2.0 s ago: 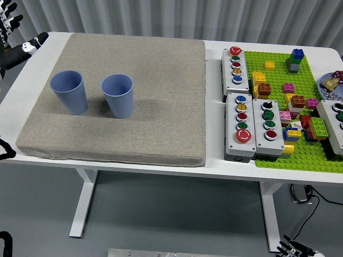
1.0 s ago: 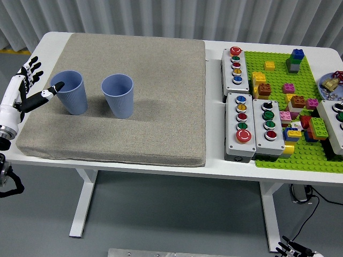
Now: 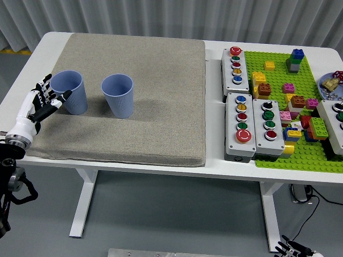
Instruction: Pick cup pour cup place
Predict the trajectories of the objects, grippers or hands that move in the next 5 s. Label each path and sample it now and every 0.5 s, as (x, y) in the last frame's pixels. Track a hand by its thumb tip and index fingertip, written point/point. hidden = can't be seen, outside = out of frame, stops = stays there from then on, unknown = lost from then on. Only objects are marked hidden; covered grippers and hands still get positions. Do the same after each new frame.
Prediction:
left robot hand: (70, 92)/(51, 76) (73, 95)/(53, 76) (76, 99)/(54, 76) (80, 99)/(55, 78) (84, 98)/(58, 78) (83, 98)/(57, 78) (86, 96)/(59, 77) (86, 95)/(60, 77) (87, 95)/(61, 77) (86, 93)/(63, 74) (85, 92)/(63, 73)

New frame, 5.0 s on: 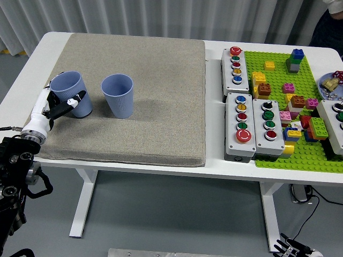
blue plastic cup: (72, 93) (70, 91) (68, 89) (63, 83) (67, 81) (70, 67) (85, 69) (88, 63) (93, 62) (95, 64) (97, 67)
left robot hand: (85, 92)/(63, 73) (84, 89)/(61, 73) (82, 87)/(59, 71) (79, 84)/(54, 65) (85, 85)/(57, 62) (88, 77)/(60, 48) (98, 84)/(86, 47) (99, 80)/(91, 41) (103, 80)/(98, 40) (103, 81)/(101, 43) (104, 84)/(103, 46)

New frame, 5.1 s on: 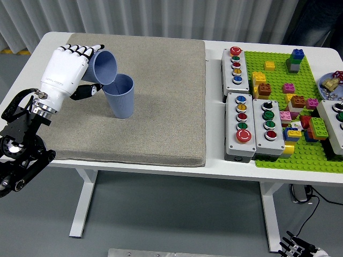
blue plastic cup: (98, 67) (95, 66) (95, 66) (94, 63) (95, 63) (95, 64) (95, 63) (95, 62) (97, 59) (96, 59) (93, 60)
left robot hand: (105, 84)/(103, 46) (102, 83)/(101, 46) (102, 82)/(102, 45) (101, 80)/(101, 41) (102, 80)/(102, 42) (102, 80)/(103, 43) (102, 80)/(103, 42) (101, 79)/(103, 41) (102, 76)/(105, 38) (102, 76)/(104, 38) (99, 76)/(102, 39)

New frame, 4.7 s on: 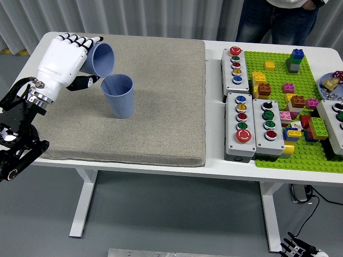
blue plastic cup: (94, 59) (93, 60) (95, 60) (96, 60) (96, 61) (99, 62) (98, 57) (75, 31) (51, 34) (57, 63) (63, 79)
left robot hand: (100, 76)/(102, 39) (99, 76)/(101, 39) (100, 76)/(104, 39) (101, 76)/(104, 39) (102, 77)/(105, 39) (104, 78)/(107, 40) (104, 73)/(106, 34) (91, 47)/(76, 6) (70, 39)/(40, 14) (76, 66)/(46, 46) (81, 80)/(53, 62)

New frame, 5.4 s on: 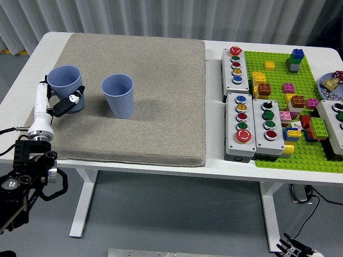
blue plastic cup: (67, 87) (72, 90) (75, 90) (76, 91) (78, 92) (77, 94) stops
left robot hand: (84, 87)/(57, 71) (89, 89)/(62, 74) (91, 90)/(65, 75) (93, 91)/(67, 73) (93, 89)/(67, 68) (88, 89)/(61, 67) (85, 93)/(59, 69) (76, 81)/(46, 55) (40, 29)/(15, 18) outside outside

